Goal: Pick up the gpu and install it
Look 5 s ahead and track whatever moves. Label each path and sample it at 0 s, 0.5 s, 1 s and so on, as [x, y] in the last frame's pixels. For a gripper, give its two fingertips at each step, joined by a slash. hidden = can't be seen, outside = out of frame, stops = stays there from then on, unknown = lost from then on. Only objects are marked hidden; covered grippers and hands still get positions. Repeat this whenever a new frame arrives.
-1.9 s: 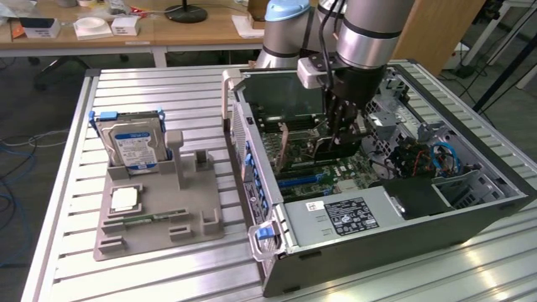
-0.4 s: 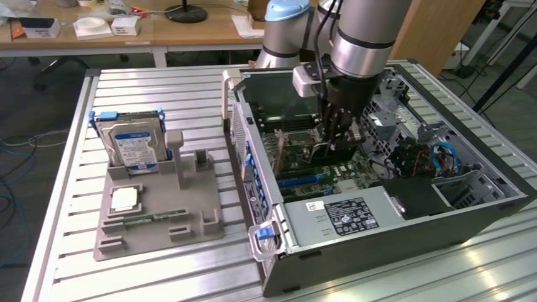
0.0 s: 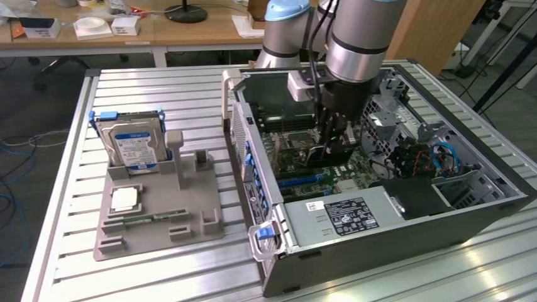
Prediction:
graphics card with black heatsink: [315, 154] [310, 157] [308, 159] [307, 160] [306, 162] [306, 163] [305, 164] stops
gripper: [322, 151]/[325, 157] [316, 154]/[319, 161] [314, 155]/[317, 162] [313, 156]/[316, 163] [312, 157]/[315, 164] [311, 158]/[314, 165] [311, 160]/[314, 166] stops

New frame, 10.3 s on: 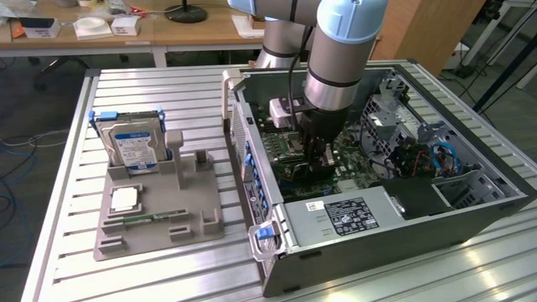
gripper: [307, 168]/[310, 174] [306, 168]/[309, 174] [306, 168]/[309, 174] [305, 165]/[310, 177] [304, 161]/[312, 180] [306, 157]/[314, 175] [308, 150]/[316, 168] [308, 149]/[316, 167] [309, 152]/[315, 165] [310, 156]/[313, 162] [312, 159]/[312, 159]

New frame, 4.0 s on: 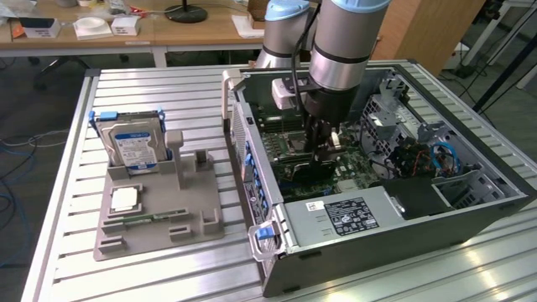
gripper: [309, 152]/[315, 165] [310, 156]/[313, 162] [312, 159]/[312, 159] [312, 159]/[312, 159] [312, 159]/[312, 159] [312, 159]/[312, 159] [307, 159]/[307, 159] [307, 160]/[307, 161] stops

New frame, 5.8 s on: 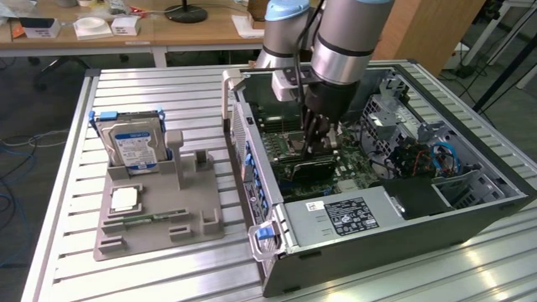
gripper: [306, 156]/[307, 156] [300, 156]/[300, 156] [296, 154]/[296, 155] [289, 155]/[290, 155] [282, 156]/[282, 156] [277, 157]/[277, 157] [274, 157]/[274, 157] [271, 156]/[271, 157] stops

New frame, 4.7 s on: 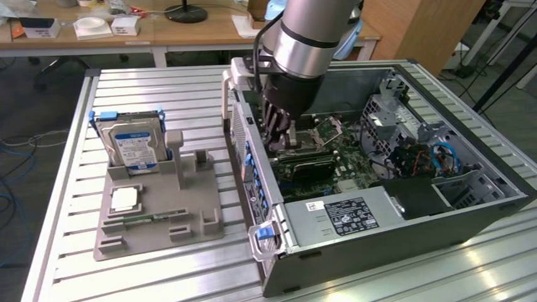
gripper: [268, 156]/[268, 156] [267, 156]/[268, 156] [268, 154]/[268, 154] [266, 155]/[266, 155] [266, 156]/[266, 157] [267, 158]/[267, 158] [268, 157]/[268, 158] [274, 157]/[274, 157] [282, 156]/[282, 156] [291, 155]/[291, 156] [301, 156]/[301, 157]

